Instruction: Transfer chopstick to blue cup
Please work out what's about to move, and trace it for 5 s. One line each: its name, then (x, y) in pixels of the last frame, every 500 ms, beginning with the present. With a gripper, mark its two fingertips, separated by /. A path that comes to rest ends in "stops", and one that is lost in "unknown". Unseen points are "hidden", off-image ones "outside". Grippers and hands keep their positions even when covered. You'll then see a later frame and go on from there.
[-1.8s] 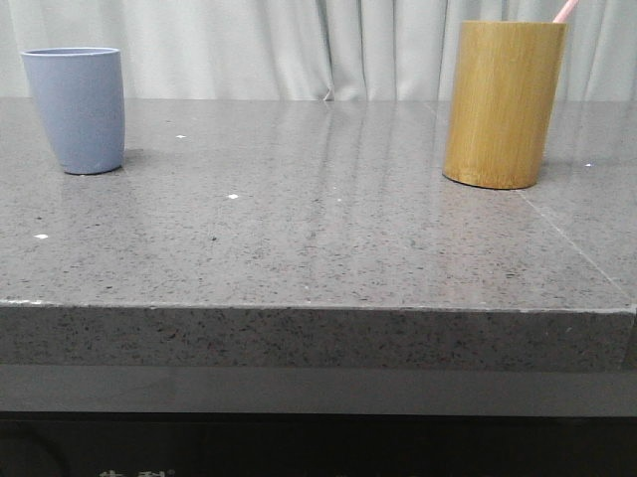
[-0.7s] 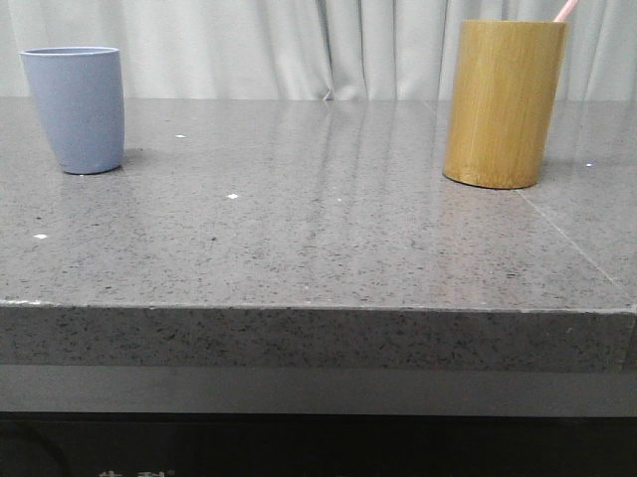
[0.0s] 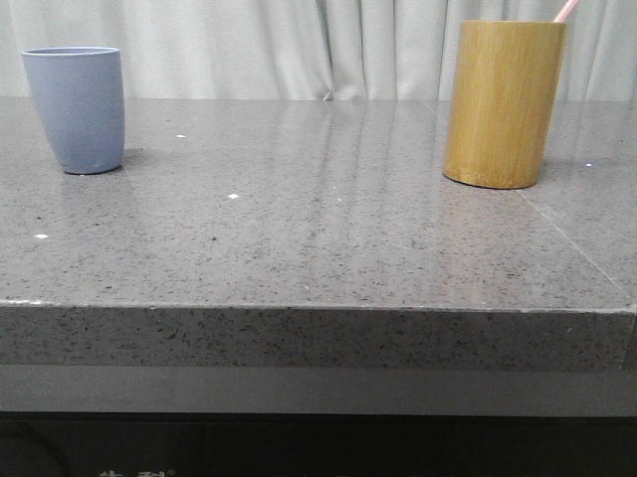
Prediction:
blue cup: (78, 109) (78, 109) (78, 109) (78, 109) (78, 109) (78, 109) (78, 109) (82, 104) (170, 85) (308, 84) (313, 94)
black gripper: outside outside outside outside (0, 6)/(14, 12) (11, 42)/(51, 43) (21, 71)/(71, 66) (28, 66)/(53, 61) (116, 46)/(140, 41) (256, 44)/(279, 38) (263, 31)/(296, 27)

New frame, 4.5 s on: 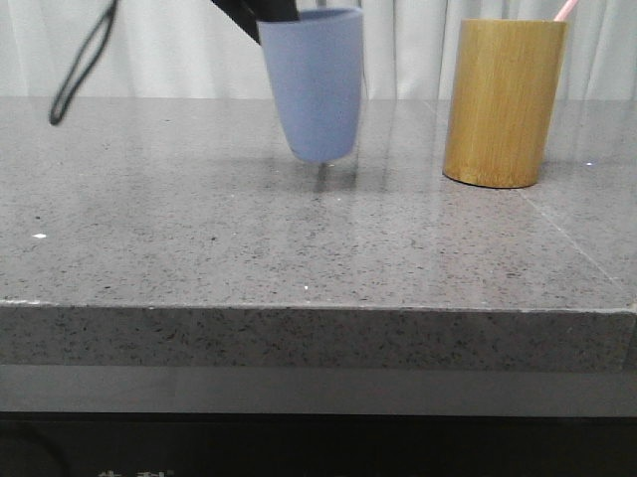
blue cup: (313, 83) (313, 94) (314, 105) (315, 116) stops
pink chopstick: (538, 56) (538, 56) (538, 56) (538, 56) (538, 56) (538, 56) (536, 54) (531, 52) (510, 15) (445, 10) (352, 23)
black gripper: (260, 44)/(284, 38) (263, 30)/(296, 26) (266, 17)/(309, 15) (269, 4)/(321, 4) outside outside outside outside outside outside outside

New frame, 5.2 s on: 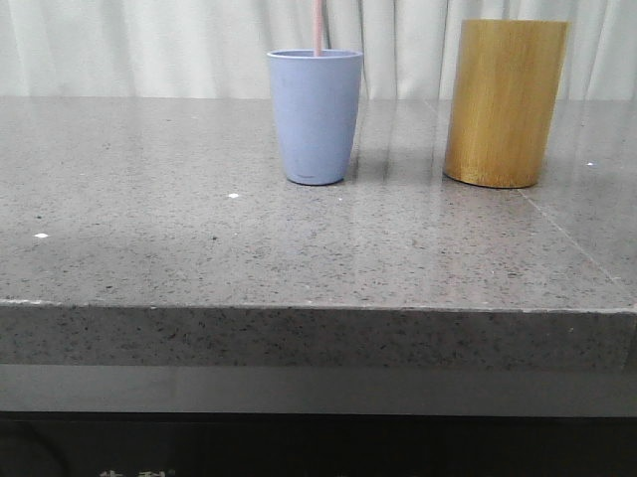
pink chopstick: (317, 28) (298, 40) (279, 51) stops

